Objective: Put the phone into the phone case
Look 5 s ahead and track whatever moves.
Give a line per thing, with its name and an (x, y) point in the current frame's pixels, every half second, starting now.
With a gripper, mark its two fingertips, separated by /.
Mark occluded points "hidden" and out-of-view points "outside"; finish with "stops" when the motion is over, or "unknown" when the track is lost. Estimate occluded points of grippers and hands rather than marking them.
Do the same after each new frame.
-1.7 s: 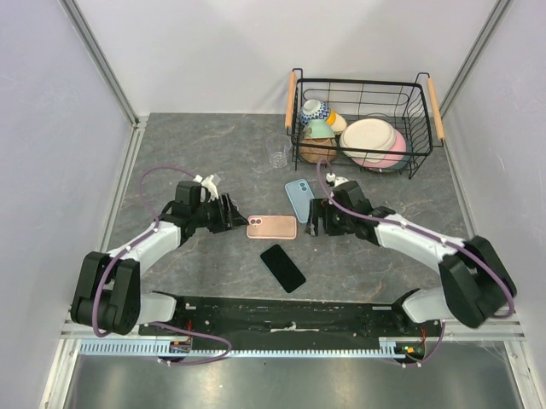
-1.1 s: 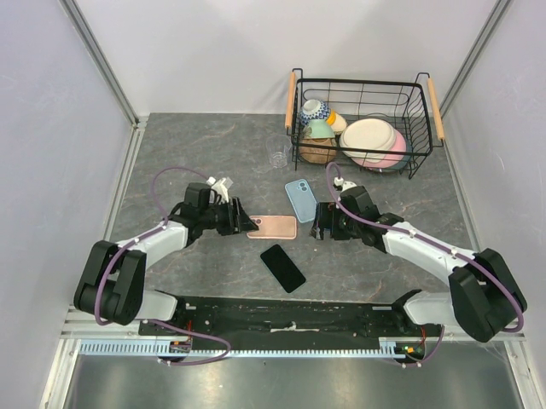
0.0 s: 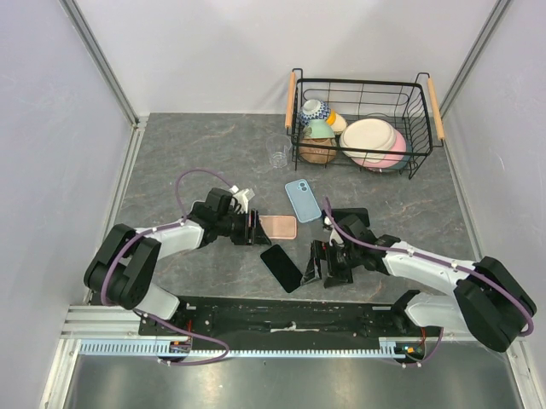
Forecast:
black phone: (282, 268) (282, 268) (283, 263) (289, 254) (291, 254) (289, 255) (289, 254) (287, 251) (272, 233) (266, 223) (267, 224)
robot's left gripper: (261, 243)/(271, 243) (262, 247)/(272, 247) (263, 247)/(273, 247) (266, 251)/(275, 251) (263, 246)/(274, 246) (272, 249)/(278, 247) (279, 249)/(279, 249) (280, 247)/(280, 247) (270, 233)/(270, 233) (251, 220)/(251, 220) (254, 220)/(254, 220)
robot's right gripper: (302, 282)/(322, 285) (290, 280)/(306, 289) (287, 267)/(303, 277) (298, 248)/(316, 256) (300, 248)/(319, 253) (298, 248)/(315, 255) (298, 249)/(313, 256) (299, 249)/(316, 255) (302, 247)/(321, 250) (292, 230)/(305, 232) (290, 222)/(294, 222)

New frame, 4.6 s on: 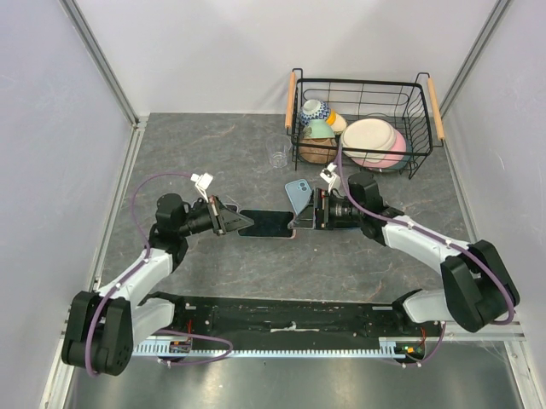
black phone: (266, 223) (268, 224) (265, 226) (273, 227) (281, 229) (289, 229) (294, 228) (298, 226) (294, 219) stops
pink phone case: (271, 227) (271, 227) hidden hidden hidden (271, 227) (271, 226) (272, 230) (278, 246) (280, 254) (281, 255)
robot's left gripper: (253, 221)/(253, 221) (254, 220)/(254, 220) (253, 220)/(253, 220) (251, 222)/(253, 223) (230, 212)/(245, 209) (231, 228)/(250, 226) (244, 225)/(252, 224) (250, 225)/(250, 225) (255, 242)/(255, 242) (250, 246)/(265, 244) (248, 242)/(268, 241)
robot's right gripper: (290, 225)/(301, 226) (289, 223)/(291, 223) (283, 228)/(283, 228) (282, 232)/(282, 232) (291, 234)/(291, 234) (305, 229)/(305, 229) (310, 230)/(310, 230) (312, 228)/(312, 228) (308, 221)/(308, 221) stops

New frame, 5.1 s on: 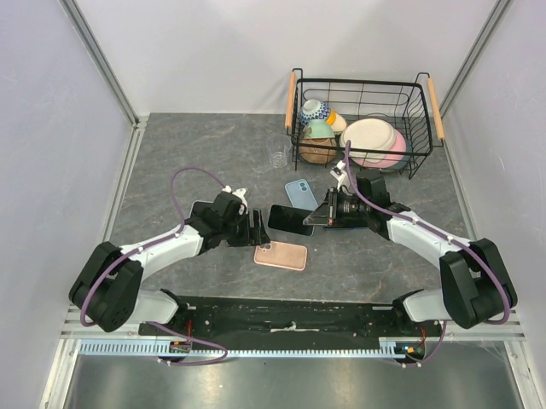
black phone: (291, 220) (290, 222) (288, 225) (287, 229) (283, 238) (280, 247) stops
robot's left gripper: (249, 241)/(268, 240) (234, 229)/(248, 222) (235, 220)/(243, 215) (236, 221)/(244, 216) (237, 223)/(244, 218) (238, 226)/(245, 221) (239, 228)/(246, 223) (242, 230)/(248, 225) (248, 236)/(255, 231) (253, 239)/(260, 233) (254, 242)/(263, 236)
robot's right gripper: (305, 222)/(305, 222) (305, 224)/(305, 224) (304, 225)/(304, 225) (302, 229)/(302, 229) (293, 239)/(293, 239) (294, 249)/(294, 249) stops

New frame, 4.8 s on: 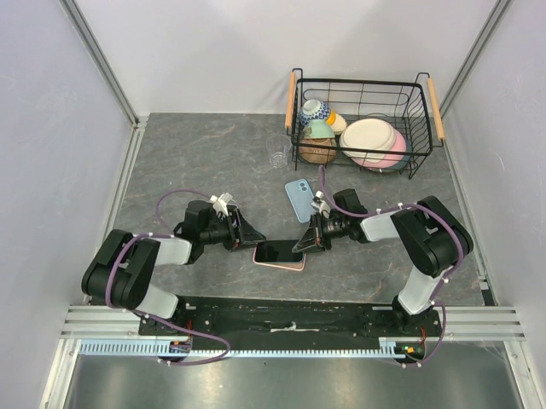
black phone: (279, 251) (279, 251) (274, 251) (269, 251) stops
pink phone case: (279, 255) (279, 255) (274, 254) (269, 253) stops
robot's left gripper: (256, 243)/(265, 237) (252, 243)/(262, 237) (251, 244)/(261, 238) (240, 227)/(253, 224) (253, 240)/(266, 238) (265, 241)/(274, 241) (275, 247)/(275, 247) (280, 243)/(280, 243) (280, 244)/(280, 244) (282, 246)/(282, 246) (284, 249)/(284, 249)
robot's right gripper: (294, 252)/(294, 252) (295, 253)/(295, 253) (291, 254)/(291, 254) (285, 252)/(285, 252) (282, 253)/(282, 253) (282, 253)/(282, 253) (281, 253)/(283, 254) (280, 254)/(285, 254) (281, 254)/(287, 254) (284, 255)/(291, 253) (291, 253)/(300, 250)

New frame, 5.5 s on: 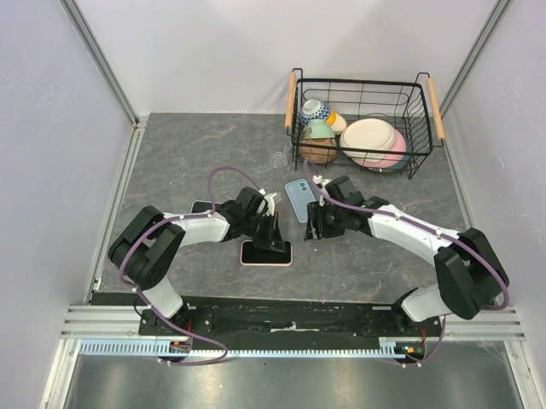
robot's left gripper: (284, 250)/(284, 250) (269, 249)/(275, 250) (269, 244)/(277, 246) (270, 246)/(277, 247) (269, 248)/(277, 250) (276, 251)/(283, 252) (277, 250)/(283, 251) (275, 248)/(281, 249) (274, 246)/(281, 247) (275, 247)/(280, 248) (278, 249)/(280, 250)
robot's right gripper: (305, 238)/(317, 235) (295, 239)/(307, 241) (294, 248)/(304, 250) (290, 259)/(296, 260) (289, 260)/(291, 260) (290, 260)/(291, 261) (290, 260)/(291, 260) (284, 251)/(296, 248) (294, 240)/(301, 242) (293, 244)/(297, 246) (289, 243)/(292, 244)

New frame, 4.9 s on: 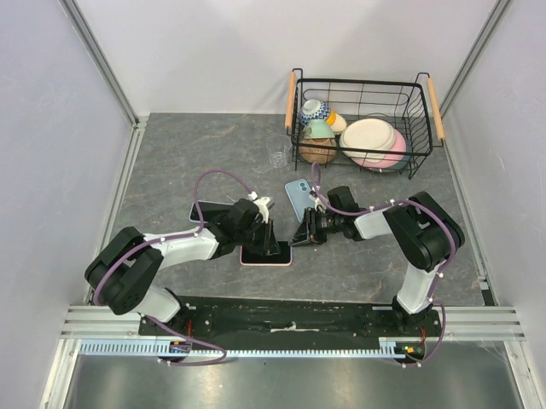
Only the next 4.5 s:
robot's left gripper: (278, 250)/(280, 250) (283, 248)/(283, 248) (286, 246)/(286, 246) (287, 248)/(287, 248) (287, 249)/(287, 249) (275, 244)/(281, 245) (252, 238)/(267, 238) (236, 250)/(250, 247) (239, 254)/(247, 251) (241, 253)/(247, 251)
robot's right gripper: (289, 243)/(292, 244) (289, 244)/(291, 244) (288, 244)/(289, 244) (286, 245)/(287, 245) (284, 243)/(285, 242) (274, 241)/(282, 240) (281, 238)/(291, 239) (284, 242)/(290, 243) (286, 246)/(288, 246) (288, 246)/(288, 246)

